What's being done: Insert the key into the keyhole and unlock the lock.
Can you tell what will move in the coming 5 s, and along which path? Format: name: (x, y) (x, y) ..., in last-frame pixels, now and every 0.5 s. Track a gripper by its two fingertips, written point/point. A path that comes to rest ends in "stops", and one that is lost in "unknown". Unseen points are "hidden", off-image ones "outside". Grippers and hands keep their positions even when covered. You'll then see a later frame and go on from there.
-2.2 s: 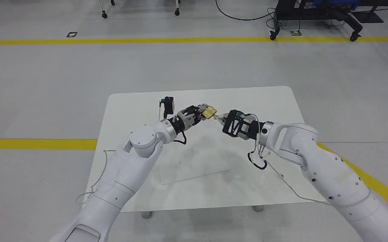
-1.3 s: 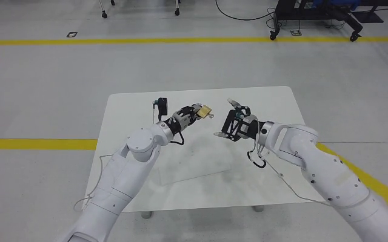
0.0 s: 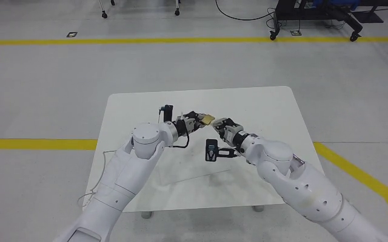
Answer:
brass padlock: (206, 119) (206, 116) (204, 118) (203, 116) (203, 114) (202, 114) (202, 115) (205, 116) (205, 117) (202, 115) (198, 113)
small silver key: (213, 122) (214, 121) (211, 124) (211, 122) (212, 120) (211, 121) (210, 122) (213, 123) (213, 123) (210, 121) (206, 117)
robot's left gripper: (206, 116)/(206, 116) (206, 113)/(206, 113) (204, 114)/(204, 113) (203, 115)/(203, 114) (204, 107)/(204, 107) (202, 106)/(202, 106) (203, 107)/(203, 107) (205, 108)/(205, 108) (206, 110)/(206, 110) (206, 109)/(206, 109) (200, 105)/(200, 105)
robot's right gripper: (214, 125)/(214, 119) (215, 123)/(215, 122) (218, 122)/(218, 122) (216, 137)/(230, 104) (226, 142)/(232, 111) (224, 147)/(230, 112) (217, 152)/(222, 122) (210, 134)/(213, 123) (213, 126)/(213, 125) (214, 123)/(214, 122) (216, 134)/(220, 116)

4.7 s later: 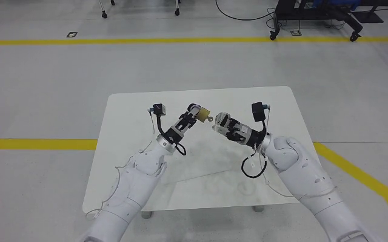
brass padlock: (200, 113) (196, 113) (200, 116) (203, 120) (204, 121) (204, 122) (204, 123) (205, 123) (205, 123) (206, 127) (206, 135)
small silver key: (209, 119) (205, 117) (208, 121) (211, 126) (212, 128) (212, 129) (212, 129) (212, 129) (213, 129) (212, 134) (212, 142)
robot's left gripper: (200, 106)/(200, 105) (196, 106)/(196, 106) (198, 108)/(198, 108) (203, 114)/(203, 114) (206, 116)/(206, 116) (206, 116)/(206, 116) (206, 117)/(206, 117) (206, 118)/(206, 118) (206, 117)/(206, 117) (207, 118)/(207, 118) (206, 121)/(206, 120)
robot's right gripper: (213, 128)/(216, 118) (217, 127)/(229, 106) (210, 138)/(230, 111) (209, 135)/(217, 119) (208, 137)/(213, 125) (212, 133)/(212, 132) (210, 137)/(215, 126) (212, 130)/(212, 130) (211, 131)/(211, 131) (215, 134)/(215, 134) (220, 132)/(221, 130)

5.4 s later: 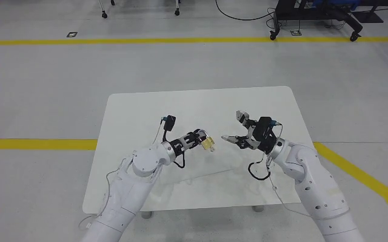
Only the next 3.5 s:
brass padlock: (206, 140) (200, 152) (196, 161) stops
small silver key: (211, 148) (204, 160) (199, 169) stops
robot's left gripper: (206, 133)/(206, 133) (194, 155)/(194, 155) (179, 151)/(198, 139) (126, 124)/(158, 123) (116, 121)/(146, 120) (116, 121)/(146, 120) (69, 102)/(106, 94) (77, 101)/(112, 93)
robot's right gripper: (222, 140)/(238, 112) (222, 142)/(240, 111) (222, 142)/(240, 111) (222, 142)/(240, 111) (222, 142)/(240, 111) (222, 142)/(240, 111) (269, 109)/(285, 87) (273, 103)/(290, 82)

